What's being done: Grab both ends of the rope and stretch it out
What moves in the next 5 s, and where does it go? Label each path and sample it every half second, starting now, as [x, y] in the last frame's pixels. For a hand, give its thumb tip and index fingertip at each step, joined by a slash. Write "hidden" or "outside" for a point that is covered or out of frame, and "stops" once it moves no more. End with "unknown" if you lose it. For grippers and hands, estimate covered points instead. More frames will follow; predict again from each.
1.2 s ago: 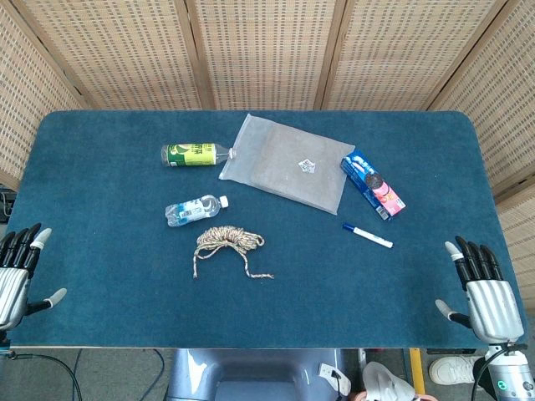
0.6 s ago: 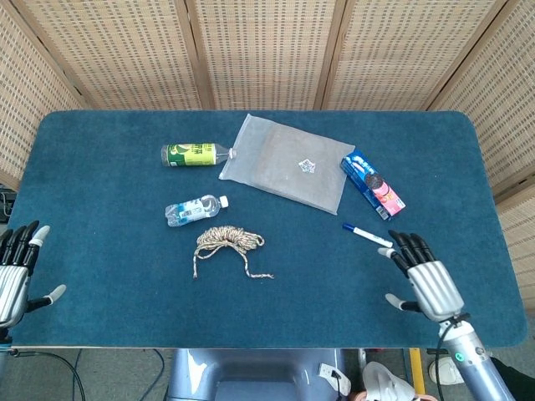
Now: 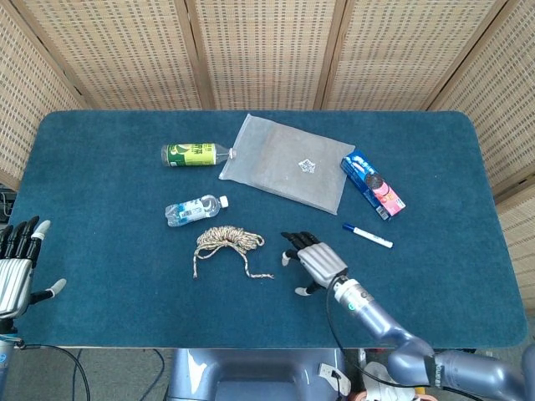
left robot hand: [64, 281]/[48, 221] [64, 278]/[48, 220] [64, 278]/[48, 220] [64, 279]/[48, 220] [65, 279]/[49, 220] [68, 277]/[53, 219] [99, 267]/[111, 224] [160, 263]/[173, 246] [193, 269]/[206, 261] [205, 273]/[215, 269] [206, 273]/[211, 270]
right robot hand: [297, 291]/[284, 262] [265, 282]/[256, 263] [263, 282]/[257, 267] [262, 282]/[257, 270] [262, 277]/[259, 272] [262, 269]/[259, 264] [270, 259]/[267, 254] [278, 252]/[275, 248] stops

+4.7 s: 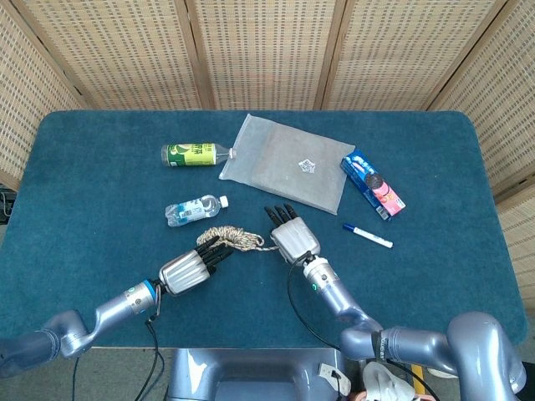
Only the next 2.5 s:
left robot hand: [206, 273]/[213, 270] [206, 272]/[210, 271] [166, 247]/[170, 244] [128, 234]/[132, 229] [109, 232]/[113, 227] [105, 232]/[110, 227]
right robot hand: [280, 250]/[277, 246] [280, 250]/[277, 246] [307, 237]/[304, 232] [334, 230]/[330, 225] [347, 230]/[344, 225] [349, 231]/[346, 226]

